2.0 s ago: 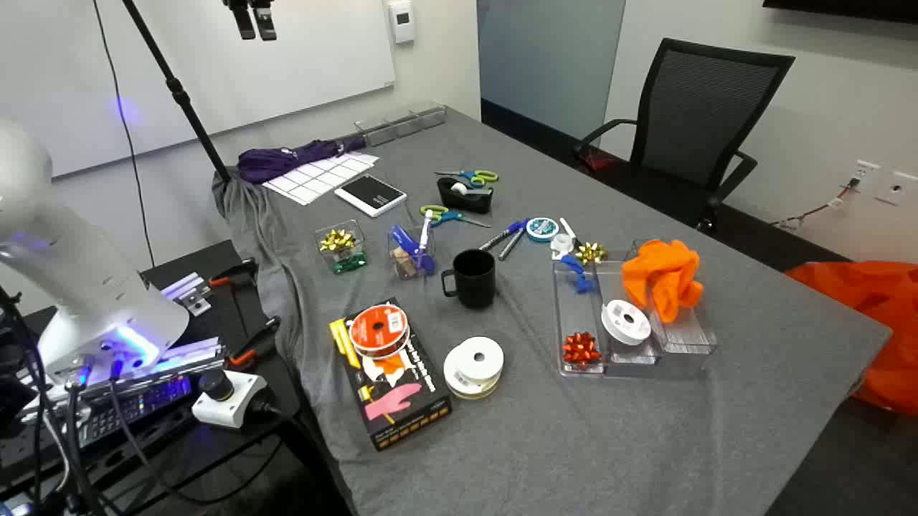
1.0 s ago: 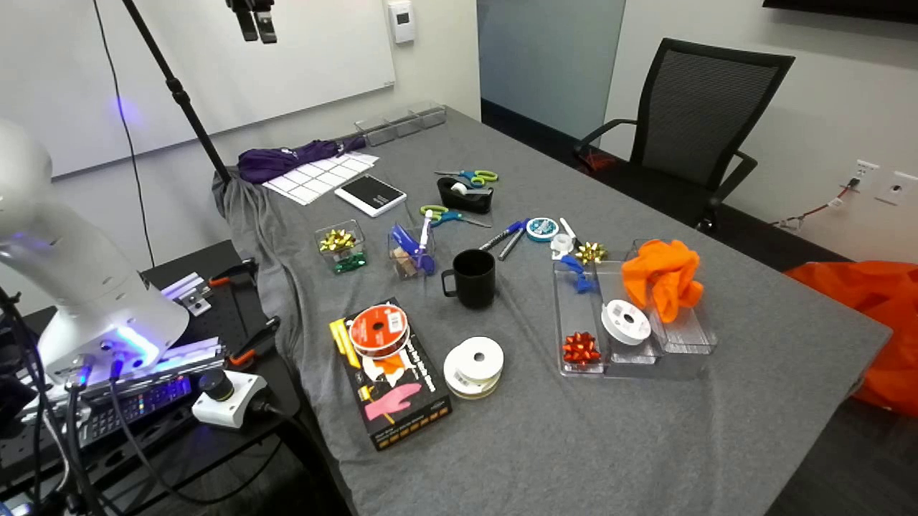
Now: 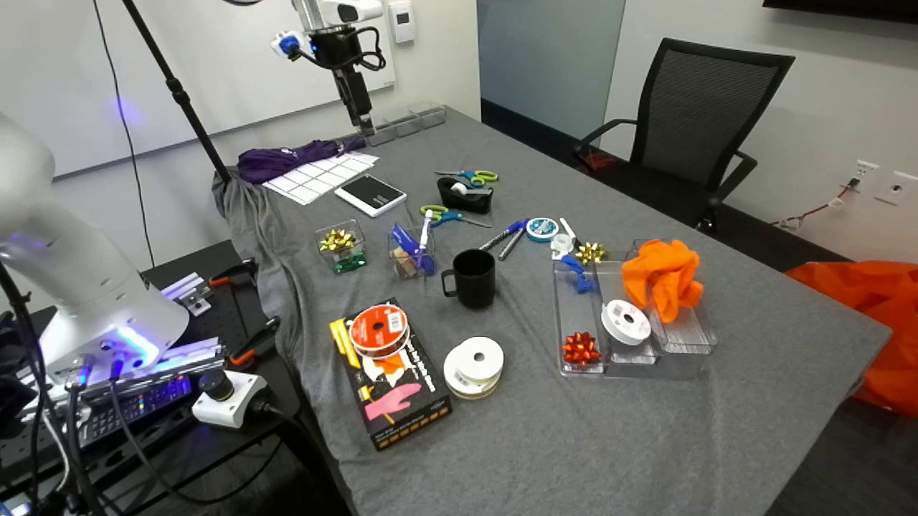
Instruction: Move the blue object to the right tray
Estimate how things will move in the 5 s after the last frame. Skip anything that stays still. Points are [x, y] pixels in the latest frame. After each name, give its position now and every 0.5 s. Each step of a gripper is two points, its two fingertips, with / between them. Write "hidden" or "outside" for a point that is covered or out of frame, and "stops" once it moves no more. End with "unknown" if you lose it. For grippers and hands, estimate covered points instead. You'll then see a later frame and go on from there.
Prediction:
gripper: [369, 131]/[358, 123] [387, 157]/[373, 147] [390, 159]/[376, 149] [407, 193]/[394, 179] [408, 222]/[398, 206] [408, 238]/[398, 221] [410, 242]/[400, 225] [412, 245]/[402, 229] [414, 247]/[404, 231] [419, 251]/[413, 233] [415, 261]/[412, 241]

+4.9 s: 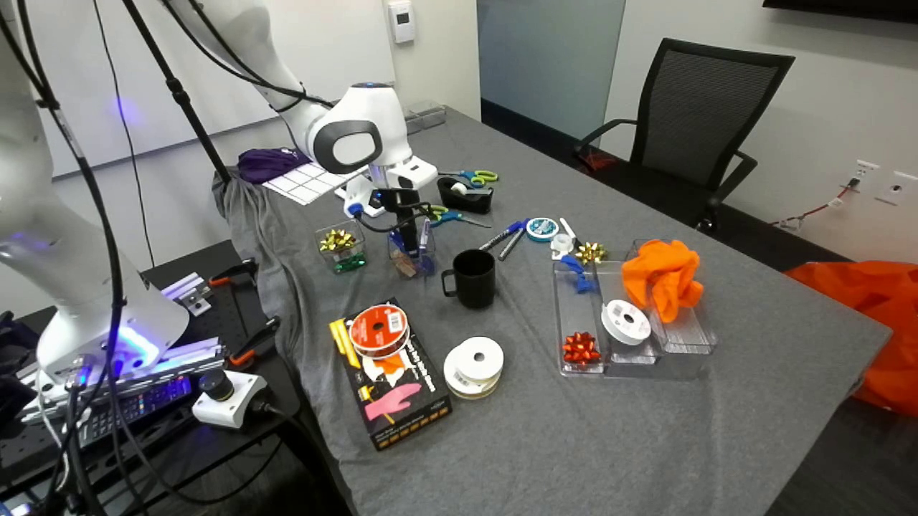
blue plastic utility tool: [410, 251] [410, 251] [408, 253] [407, 254] [407, 254] [407, 254] [407, 254] [407, 254] [406, 255] [403, 257] [391, 247]
gripper: [417, 260]/[413, 240] [412, 261]/[410, 241] [416, 263]/[411, 245] [412, 255]/[407, 237] [407, 249]/[405, 238] [406, 250]/[404, 236] [409, 254]/[408, 240] [412, 258]/[411, 241] [416, 263]/[415, 253] [416, 265]/[415, 261] [411, 265]/[410, 260]

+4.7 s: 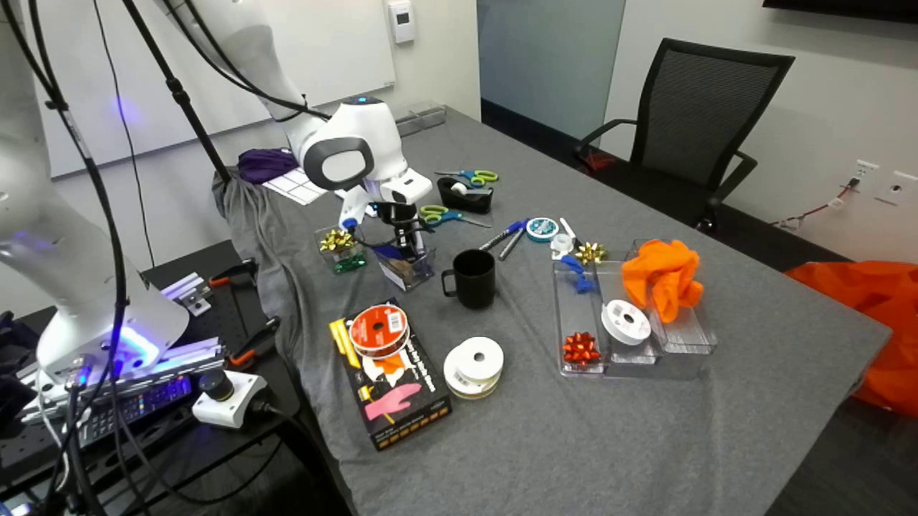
blue plastic utility tool: [402, 258] [386, 242] [372, 223] [371, 186] [402, 155] [466, 167] [488, 191] [493, 191] [529, 199] [565, 231] [585, 250]
gripper: [416, 265]/[415, 261] [405, 259]/[404, 255] [386, 237]/[386, 233] [384, 195]/[383, 190] [417, 162]/[416, 156] [484, 173]/[483, 168] [503, 195]/[502, 190] [506, 197]/[505, 192] [547, 196]/[543, 193] [581, 231]/[574, 229] [601, 244]/[592, 245]

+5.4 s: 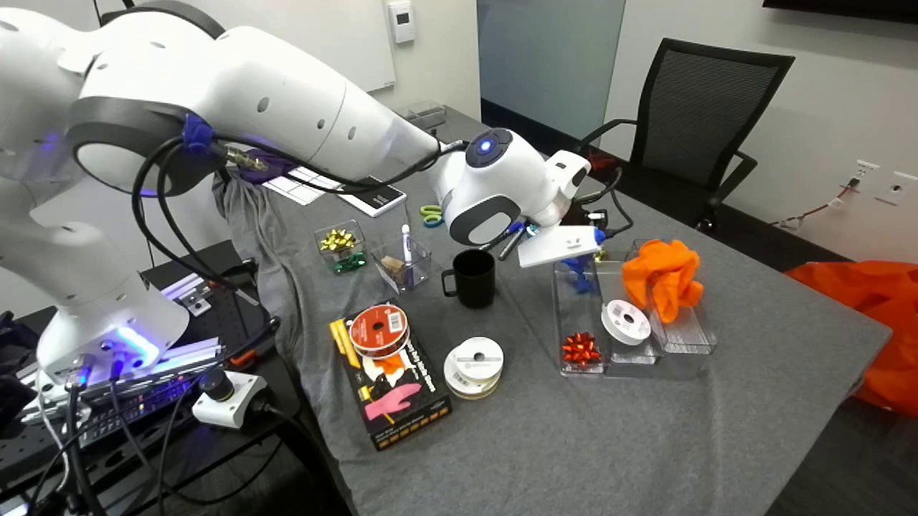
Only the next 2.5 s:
blue plastic utility tool: [585, 251] [599, 262] [614, 274] [622, 287] stops
gripper: [596, 243]/[588, 246] [603, 249]/[595, 252] [619, 258]/[610, 261] [627, 270]/[608, 279] [635, 254]/[595, 270] [624, 231]/[581, 243]

